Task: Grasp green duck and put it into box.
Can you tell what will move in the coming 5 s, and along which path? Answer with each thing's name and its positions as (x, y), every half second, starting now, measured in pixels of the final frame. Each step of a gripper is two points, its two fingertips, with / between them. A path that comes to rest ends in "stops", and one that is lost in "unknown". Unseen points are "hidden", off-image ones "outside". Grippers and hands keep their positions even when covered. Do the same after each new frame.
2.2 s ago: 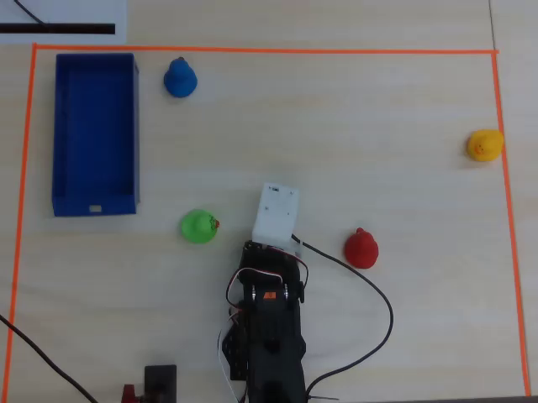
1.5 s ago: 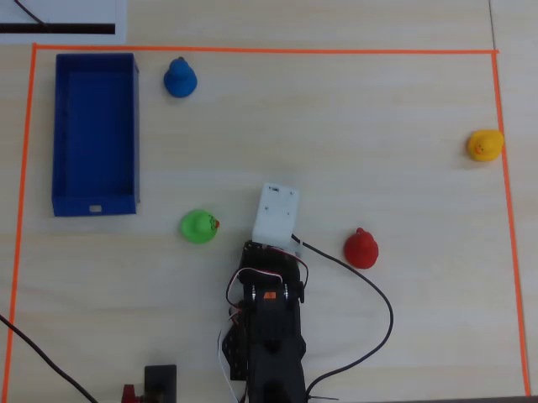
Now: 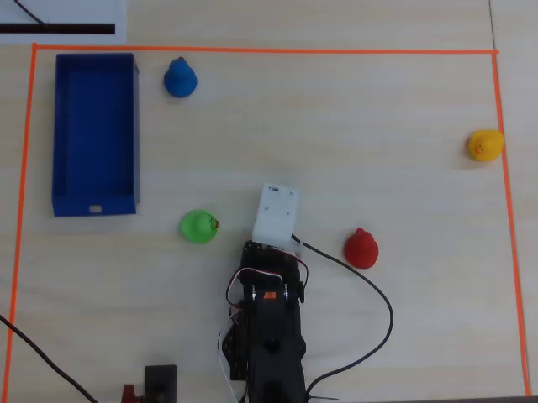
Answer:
gripper: (266, 248)/(259, 246) (266, 248)/(259, 246) (266, 248)/(259, 246) (266, 248)/(259, 246) (266, 248)/(259, 246) (266, 248)/(259, 246) (270, 233)/(256, 230) (238, 208)/(209, 200) (227, 223)/(199, 215) (222, 230)/(195, 223) (220, 228)/(194, 221)

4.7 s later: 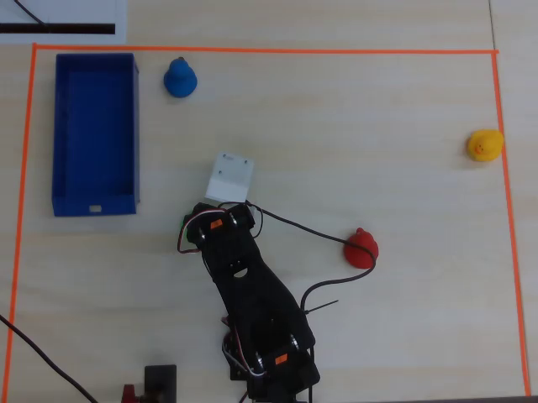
green rubber duck: (199, 227) (199, 227) hidden hidden hidden hidden hidden (108, 176) stops
gripper: (222, 231)/(196, 223) (220, 227)/(200, 222) (222, 220)/(215, 217) (160, 167)/(152, 164) (113, 151)/(107, 149) (106, 163)/(72, 155) (219, 120)/(219, 120) (274, 188)/(274, 188) (271, 224)/(271, 224) (271, 244)/(271, 244) (272, 249)/(272, 249)

